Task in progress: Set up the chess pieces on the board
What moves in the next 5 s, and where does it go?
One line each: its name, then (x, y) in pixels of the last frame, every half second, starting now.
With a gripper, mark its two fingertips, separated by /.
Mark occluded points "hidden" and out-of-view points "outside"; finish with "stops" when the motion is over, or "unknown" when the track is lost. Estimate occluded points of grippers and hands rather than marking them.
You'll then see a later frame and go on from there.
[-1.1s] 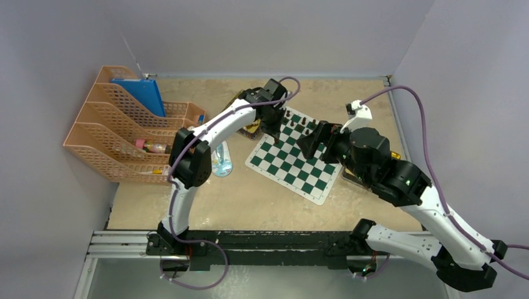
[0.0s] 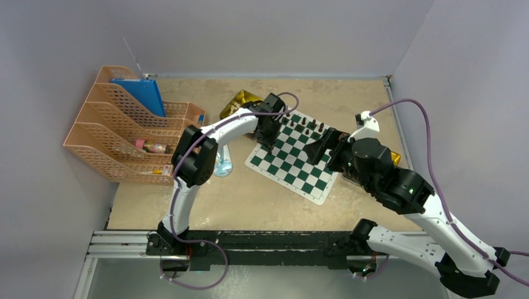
black chess piece: (271, 149) (271, 149) (271, 149) hidden hidden hidden hidden (283, 122) (294, 117) stops
robot's left gripper: (269, 147)/(273, 148) (264, 145)/(275, 147) (220, 123)/(236, 119) (210, 159)/(229, 153) (207, 173)/(227, 166) (208, 175)/(228, 169) stops
robot's right gripper: (306, 146)/(329, 151) (305, 152)/(326, 155) (285, 153)/(293, 154) (269, 154)/(274, 155) (269, 149)/(275, 149) (269, 145)/(275, 146) (271, 149)/(272, 149) (275, 119)/(276, 119) (300, 107)/(301, 107) (297, 113)/(298, 113) (297, 113)/(297, 113)

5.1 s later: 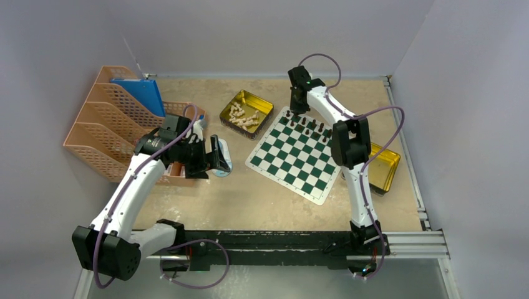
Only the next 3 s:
robot's left gripper: (209, 176)/(229, 169) (209, 175)/(229, 169) (209, 175)/(229, 169) (209, 173)/(229, 166) (210, 151)/(230, 145) (212, 140)/(232, 133) (213, 166)/(230, 163)
robot's right gripper: (297, 113)/(297, 113) (297, 114)/(297, 114) (297, 114)/(298, 114) (292, 111)/(301, 111) (294, 105)/(313, 106) (301, 120)/(324, 123) (304, 147)/(322, 147)

